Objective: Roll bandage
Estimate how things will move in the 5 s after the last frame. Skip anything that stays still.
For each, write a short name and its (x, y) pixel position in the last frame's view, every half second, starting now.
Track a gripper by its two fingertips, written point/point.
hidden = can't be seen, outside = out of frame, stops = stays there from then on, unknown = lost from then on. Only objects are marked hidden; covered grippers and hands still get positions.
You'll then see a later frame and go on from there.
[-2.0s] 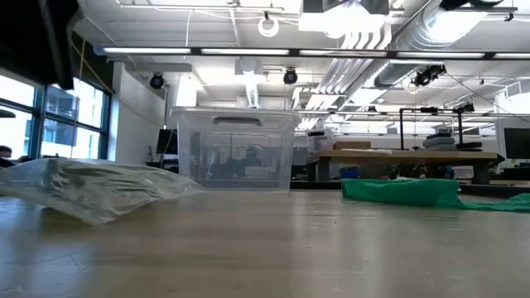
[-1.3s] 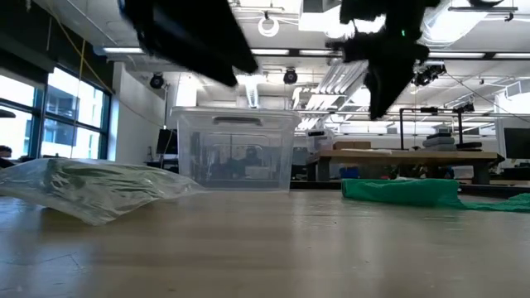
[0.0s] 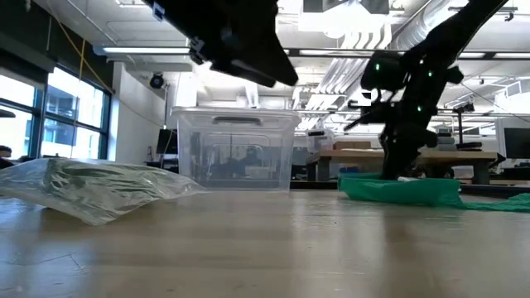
green bandage: (425, 192) (395, 155) (364, 119) (347, 97) (346, 97) (342, 96) (334, 84) (316, 53) (298, 23) (302, 9) (291, 12)
robot's left gripper: (276, 83)/(296, 82) (270, 47)/(288, 25) (290, 14)/outside (297, 11)/outside outside outside outside outside outside outside outside
robot's right gripper: (384, 182)/(383, 182) (364, 89)/(364, 88) (353, 32)/(352, 31) (340, 15)/(340, 14) (343, 20)/(342, 19) (341, 17)/(341, 16) (336, 9)/(335, 8) (333, 5)/(332, 2) outside (403, 27)/(380, 46) (390, 44)/(360, 64)

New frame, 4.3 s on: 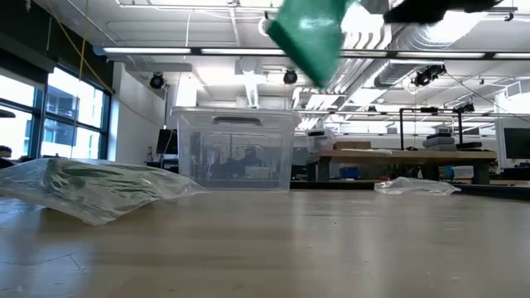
green bandage: (306, 8) (295, 11) (306, 11) (333, 9) (291, 9) (268, 7) (272, 5) (278, 8) (275, 11) (246, 11) (260, 14)
robot's right gripper: (404, 6)/(386, 16) (409, 37)/(377, 59) (373, 108)/(349, 119) (362, 58)/(331, 77) (333, 12)/(315, 31) (281, 39)/(281, 39) (283, 32)/(283, 32) (291, 34)/(287, 51) (288, 55)/(295, 64) (290, 60)/(291, 60) (358, 103)/(355, 100)

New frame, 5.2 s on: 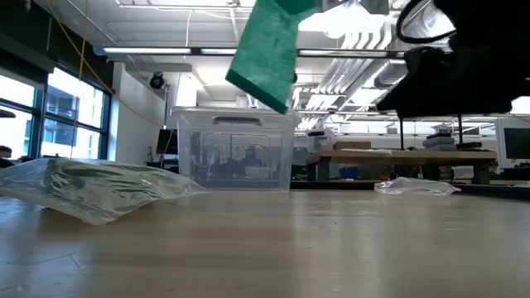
green bandage: (272, 17) (280, 15) (278, 16) (267, 12) (276, 11) (269, 8) (277, 8) (296, 15) (341, 8) hidden (269, 25)
robot's left gripper: outside outside outside outside outside outside outside outside outside outside (235, 55)/(235, 55)
robot's right gripper: (394, 117)/(375, 111) (316, 53)/(315, 60) (301, 60)/(308, 69) (252, 59)/(258, 66) (275, 32)/(272, 46) outside/(249, 19) outside (310, 65)/(310, 65) (363, 19)/(363, 19) outside outside

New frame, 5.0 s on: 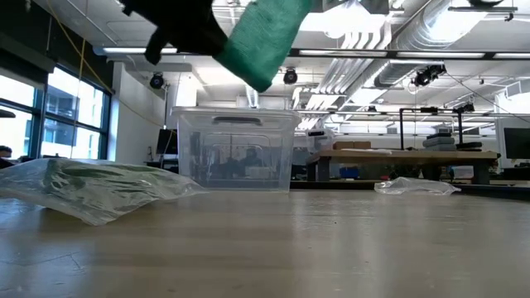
green bandage: (269, 25) (284, 8) (268, 41) (261, 101) (265, 108) (257, 118) (264, 95) (283, 101) (251, 103) (253, 103) (255, 112)
robot's left gripper: (235, 55)/(235, 55) (255, 15)/(256, 15) outside outside outside (239, 3)/(239, 3) outside outside outside outside outside
robot's right gripper: outside outside outside outside (285, 152)/(286, 152) (307, 181)/(307, 181) (390, 25)/(390, 25) (341, 94)/(339, 99) (292, 190)/(294, 188) (276, 173)/(278, 174) (285, 210)/(285, 210)

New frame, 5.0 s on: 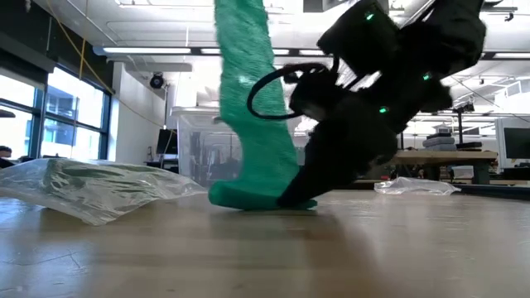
green bandage: (255, 112) (389, 132) (397, 158) (384, 180) (377, 193) (401, 174) (399, 181) (397, 177) (322, 172) (253, 159) (298, 113)
robot's left gripper: outside (235, 4)/(236, 4) (271, 86)/(271, 86) (272, 87)/(272, 87) (269, 94)/(270, 94) (235, 127)/(235, 127) (224, 128)/(225, 128) (210, 131)/(210, 131) (209, 131)/(210, 131) (250, 96)/(250, 96) outside
robot's right gripper: (285, 210)/(285, 210) outside outside outside outside outside outside outside outside outside outside

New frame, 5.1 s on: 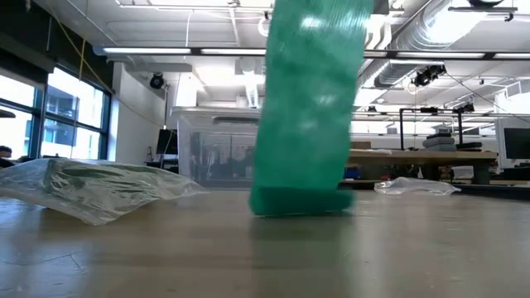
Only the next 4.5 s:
green bandage: (308, 103) (346, 112) (304, 109) (292, 109) (294, 112) (376, 153) (373, 215) (386, 202) (395, 185) (306, 181)
robot's left gripper: outside outside outside outside outside outside (264, 107)/(265, 107) (240, 152)/(240, 153) (203, 139)/(203, 139) (201, 137)/(202, 136)
robot's right gripper: outside (494, 102)/(445, 103) (388, 196)/(372, 190) (343, 187)/(338, 188) (366, 218)/(365, 218) outside outside outside outside outside

